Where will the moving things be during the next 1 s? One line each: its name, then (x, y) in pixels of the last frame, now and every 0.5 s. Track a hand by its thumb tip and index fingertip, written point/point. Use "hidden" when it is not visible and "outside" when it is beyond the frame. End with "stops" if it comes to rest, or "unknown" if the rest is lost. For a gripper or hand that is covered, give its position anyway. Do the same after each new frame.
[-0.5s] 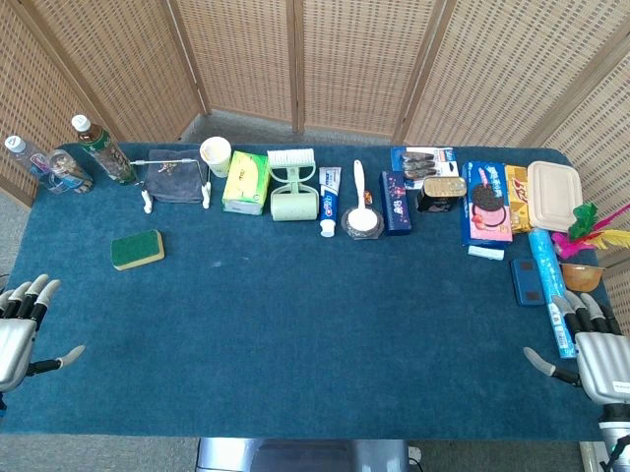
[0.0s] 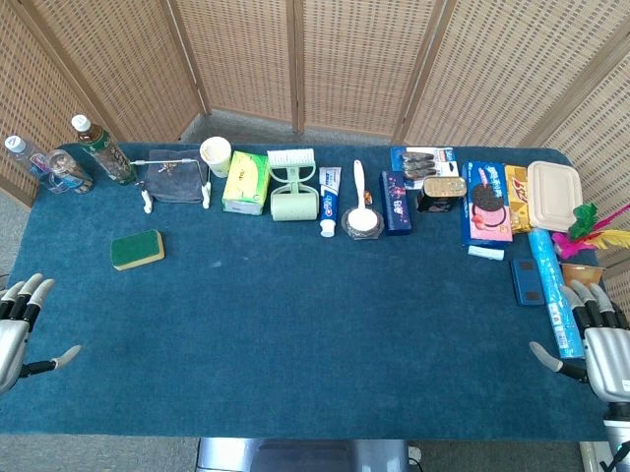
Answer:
right robot hand: (532, 343)/(561, 286) (475, 333)/(468, 276) (417, 352)/(387, 320)

